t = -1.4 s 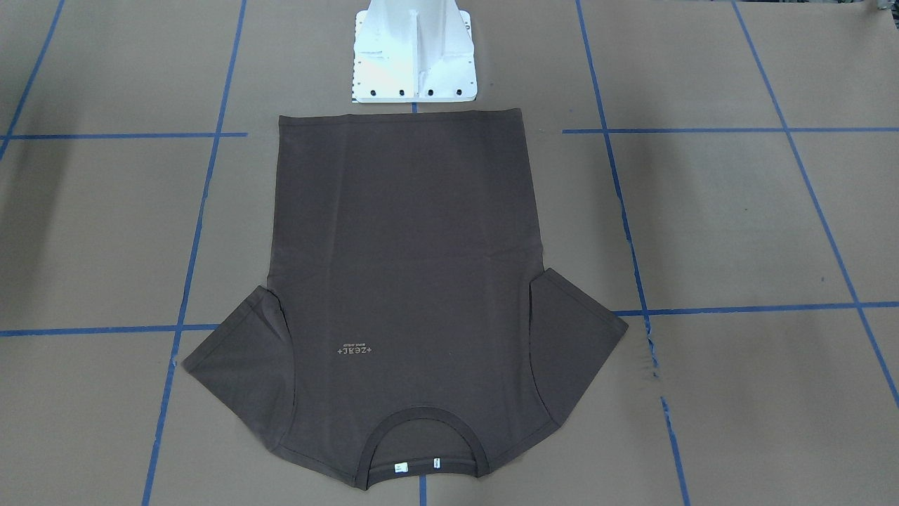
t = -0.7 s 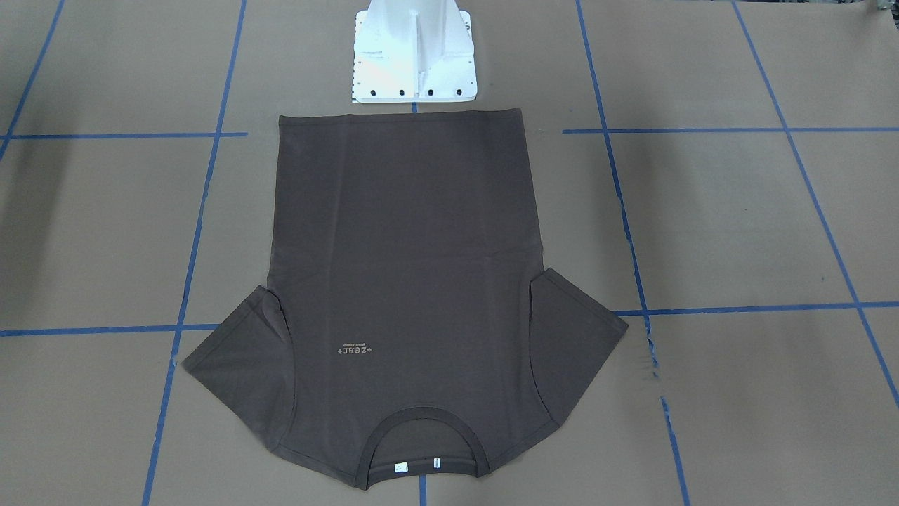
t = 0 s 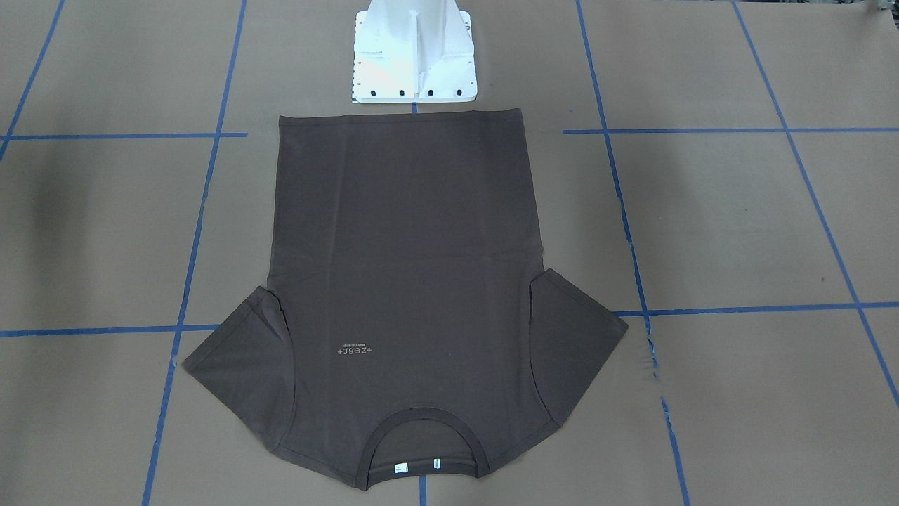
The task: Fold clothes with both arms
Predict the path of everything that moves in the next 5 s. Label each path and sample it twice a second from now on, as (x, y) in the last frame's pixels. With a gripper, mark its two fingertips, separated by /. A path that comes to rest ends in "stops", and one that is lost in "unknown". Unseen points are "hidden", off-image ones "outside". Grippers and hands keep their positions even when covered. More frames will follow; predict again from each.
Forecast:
robot's right gripper: outside (87, 303)/(24, 321) (186, 356)/(128, 367) (219, 358)/(165, 367) (225, 356)/(173, 364) (219, 357)/(169, 364) (211, 360)/(182, 364) (203, 364)/(201, 364) (236, 367)/(234, 368) (331, 347)/(330, 347) (372, 336)/(356, 340)

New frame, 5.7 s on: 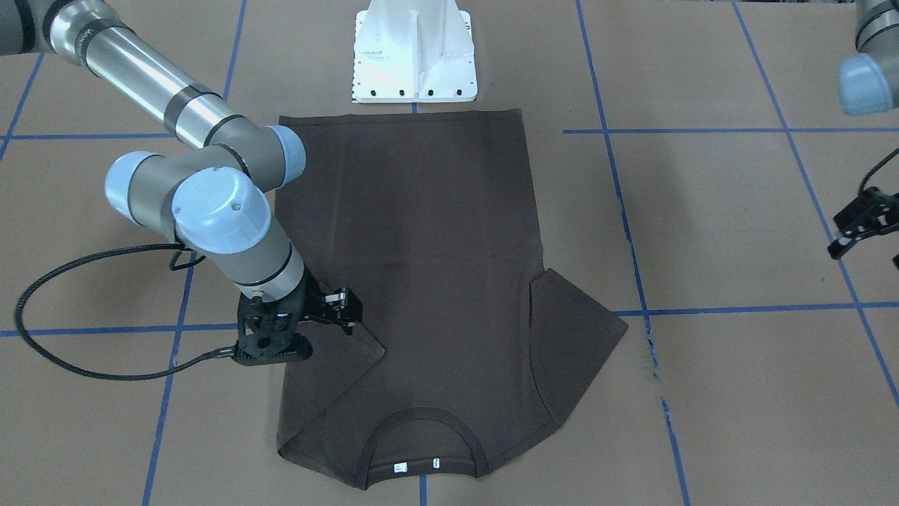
robot's left gripper: (888, 267)/(828, 257) (729, 279)/(680, 280) (655, 304)/(609, 309) (647, 319)/(602, 325) (645, 326)/(600, 333) (638, 327)/(596, 334) (629, 327)/(596, 332) (609, 329)/(605, 329) (577, 322)/(576, 322) (495, 325)/(494, 325) (459, 331)/(457, 331)
robot's right gripper: (345, 329)/(289, 335) (266, 304)/(207, 322) (244, 303)/(188, 325) (259, 297)/(205, 317) (263, 297)/(208, 315) (264, 298)/(208, 315) (263, 298)/(207, 316) stops

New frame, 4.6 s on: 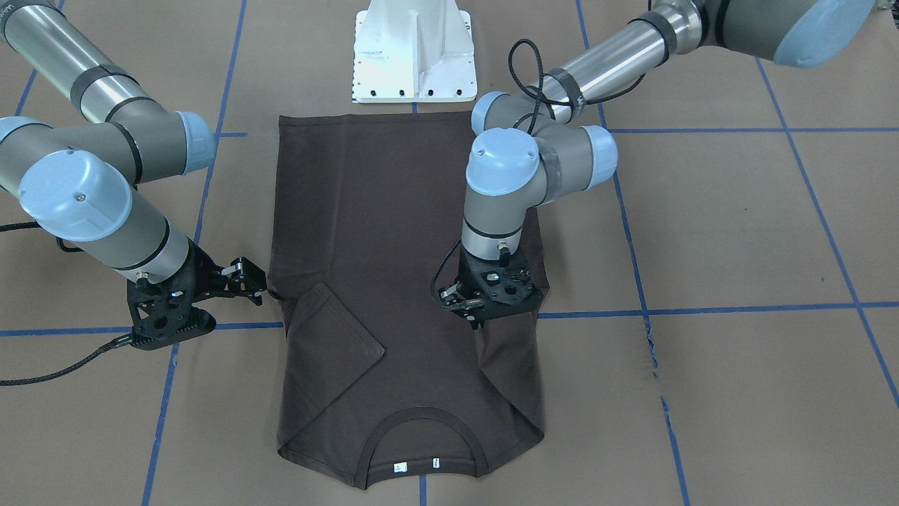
robot's left gripper: (478, 325)/(477, 326) (458, 332)/(457, 332) (473, 320)/(437, 324) (525, 260)/(473, 258) (551, 215)/(498, 212) (556, 192)/(503, 188) (554, 190)/(501, 185) (557, 191)/(504, 186) (558, 191)/(505, 186) (561, 188)/(509, 185) (540, 137)/(498, 145)
robot's right gripper: (258, 301)/(201, 317) (257, 301)/(200, 318) (256, 298)/(200, 312) (272, 236)/(220, 243) (298, 161)/(253, 164) (307, 134)/(266, 135) (304, 129)/(266, 130) (297, 129)/(268, 129) (287, 129)/(283, 129) (288, 125)/(287, 125) (290, 113)/(289, 113)

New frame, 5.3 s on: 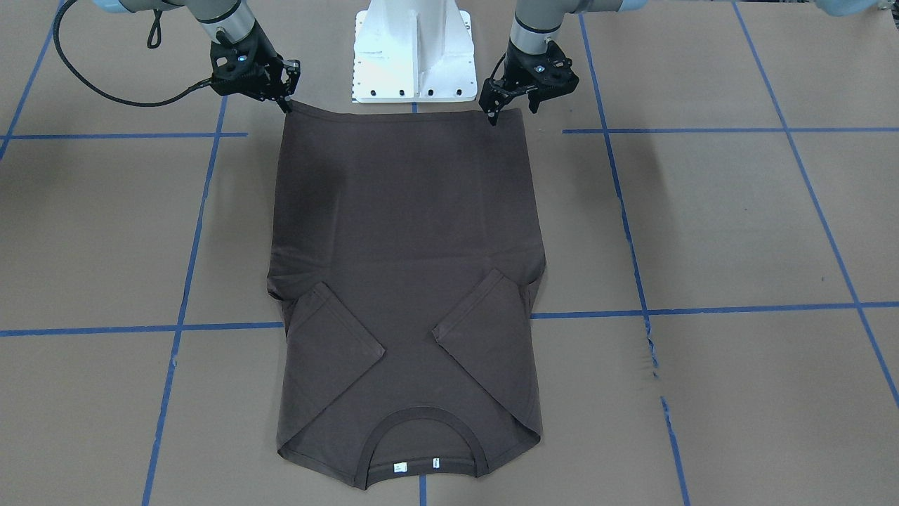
dark brown T-shirt: (409, 290) (409, 290) (409, 290) (409, 290) (409, 290) (409, 289) (409, 289) (409, 276) (409, 249) (409, 223) (410, 239)
robot's left gripper: (530, 114)/(493, 124) (531, 105)/(497, 117) (533, 110)/(501, 121) (528, 108)/(498, 119) (524, 111)/(501, 119) (522, 112)/(503, 118) (516, 112)/(506, 115) (510, 110)/(510, 110) (514, 73)/(513, 73) (513, 32)/(512, 32) (509, 81)/(508, 81)
robot's right gripper: (290, 110)/(289, 111) (291, 109)/(290, 109) (291, 109)/(290, 109) (290, 110)/(289, 110) (289, 111)/(288, 111) (287, 111)/(286, 112) (286, 112)/(285, 112) (286, 111)/(285, 111) (281, 86)/(280, 87) (275, 56)/(274, 57) (283, 115)/(283, 116)

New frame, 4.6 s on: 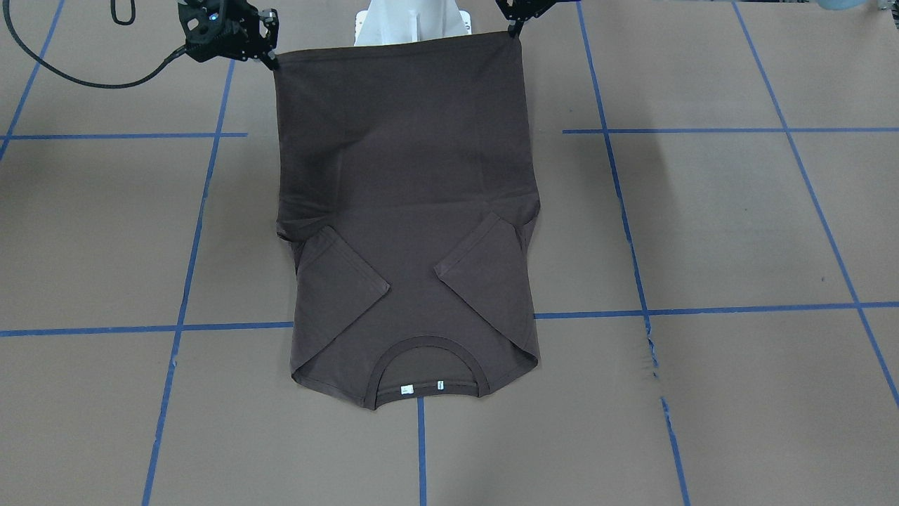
dark brown T-shirt: (409, 215) (410, 249) (412, 280) (412, 288) (412, 295) (412, 299) stops
robot's left gripper: (512, 37)/(512, 37) (511, 107)/(510, 107) (535, 160)/(534, 160) (555, 208)/(555, 209) (564, 283)/(563, 283) (566, 316)/(565, 317) (573, 326)/(572, 326) (577, 334)/(576, 335) (575, 339)/(574, 339) (576, 339)/(569, 340) (592, 326)/(546, 334)
robot's right gripper: (276, 68)/(275, 68) (281, 137)/(280, 138) (261, 221)/(260, 221) (249, 281)/(248, 281) (250, 315)/(249, 315) (258, 336)/(256, 336) (262, 359)/(261, 359) (265, 373)/(263, 374) (268, 377)/(267, 378) (271, 378)/(262, 381) (285, 344)/(236, 358)

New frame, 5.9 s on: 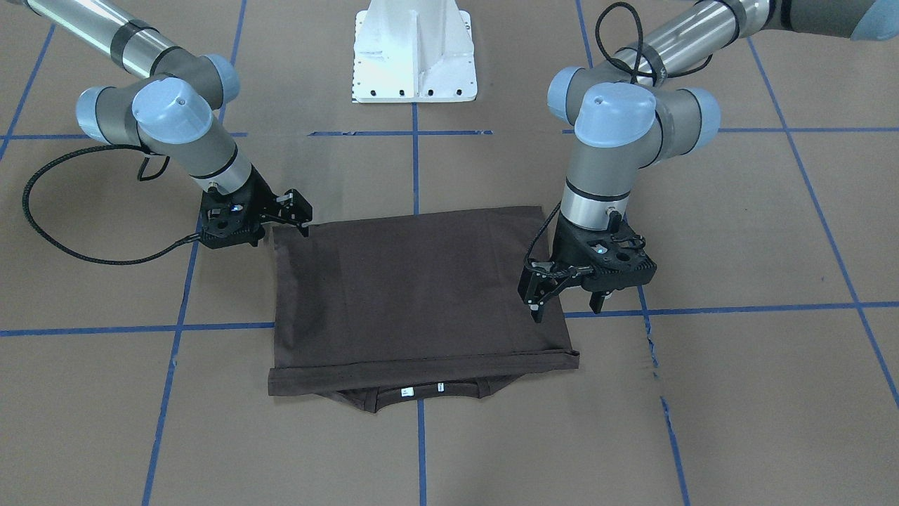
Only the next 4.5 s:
dark brown T-shirt: (416, 304) (416, 304) (414, 301) (390, 268) (366, 236) (350, 213) (348, 207) stops
robot's left gripper: (591, 312)/(538, 320) (592, 311)/(538, 319) (592, 311)/(538, 319) (591, 309)/(537, 317) (597, 301)/(543, 308) (595, 290)/(542, 295) (566, 260)/(516, 264) (519, 208)/(481, 223) (503, 177)/(469, 196) (496, 168)/(465, 185)
robot's right gripper: (306, 235)/(259, 244) (305, 225)/(267, 234) (297, 231)/(278, 235) (282, 230)/(282, 230) (275, 154)/(275, 154) (283, 71)/(279, 73) (332, 65)/(300, 88) (312, 127)/(270, 155) (318, 175)/(269, 204) (320, 176)/(270, 206)

